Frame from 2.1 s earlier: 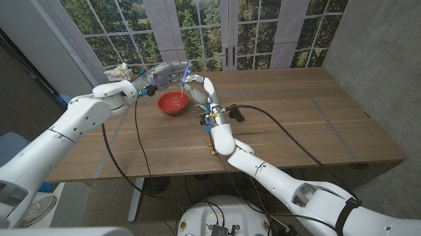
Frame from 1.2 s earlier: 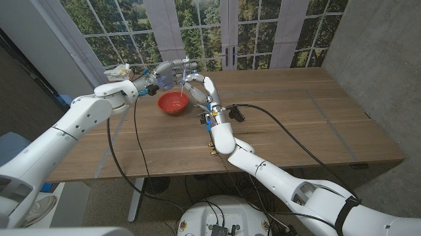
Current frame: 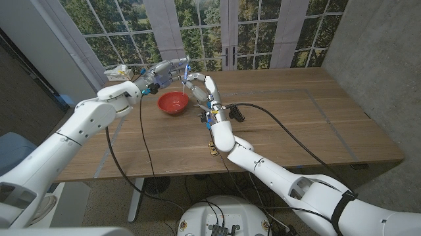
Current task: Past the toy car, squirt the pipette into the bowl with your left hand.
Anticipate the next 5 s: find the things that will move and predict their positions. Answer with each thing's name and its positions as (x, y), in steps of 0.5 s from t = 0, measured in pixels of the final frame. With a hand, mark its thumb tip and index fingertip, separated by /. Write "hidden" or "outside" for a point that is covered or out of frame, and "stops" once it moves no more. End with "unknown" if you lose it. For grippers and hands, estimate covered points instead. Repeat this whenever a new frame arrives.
clear plastic pipette: (185, 79) (185, 78) (186, 77) (186, 77) (184, 76) (180, 74) (174, 73) (168, 71) (163, 69) (159, 67) (155, 66)
left robot hand: (188, 60)/(190, 66) (191, 60)/(191, 67) (190, 59)/(190, 67) (190, 58)/(191, 67) (189, 56)/(188, 64) (185, 54)/(182, 61) (179, 53)/(175, 62) (173, 52)/(169, 60) (168, 50)/(163, 58) (164, 50)/(160, 56) (161, 50)/(158, 55)
right robot hand: (187, 77)/(184, 81) (188, 77)/(184, 79) (189, 76)/(185, 79) (194, 70)/(189, 73) (197, 69)/(188, 70) (208, 69)/(201, 70) (220, 68)/(212, 72) (228, 67)/(216, 73) (235, 67)/(218, 74) (241, 68)/(221, 74) (247, 69)/(224, 73)

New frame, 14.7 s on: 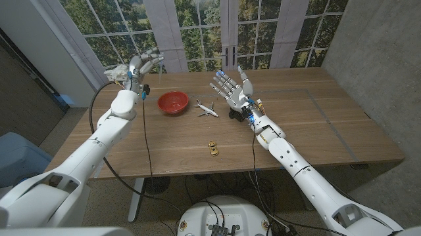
clear plastic pipette: (160, 69) (160, 69) (160, 70) (161, 70) (163, 71) (164, 73) (163, 76) (163, 80) (162, 87) (159, 94) (156, 102)
left robot hand: (164, 58)/(162, 55) (163, 58)/(161, 55) (163, 58)/(161, 55) (164, 58)/(162, 55) (164, 58)/(162, 57) (165, 58)/(163, 62) (164, 60)/(162, 67) (163, 63)/(161, 72) (161, 69)/(159, 78) (159, 76)/(157, 86) (155, 84)/(153, 94)
right robot hand: (238, 66)/(219, 71) (237, 65)/(219, 70) (237, 65)/(219, 70) (238, 65)/(219, 69) (239, 65)/(221, 70) (241, 66)/(225, 72) (243, 68)/(230, 74) (245, 71)/(236, 76) (246, 75)/(240, 78) (247, 77)/(242, 77) (249, 77)/(243, 76)

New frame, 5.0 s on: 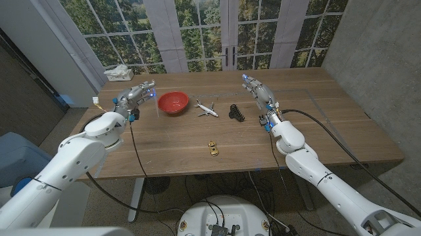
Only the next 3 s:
clear plastic pipette: (156, 102) (153, 109) (150, 113) (147, 117) (140, 114) stops
left robot hand: (155, 84)/(153, 94) (151, 90)/(149, 102) (150, 96)/(144, 109) (149, 102)/(139, 117) (148, 96)/(133, 113) (146, 86)/(133, 97) (145, 79)/(143, 93)

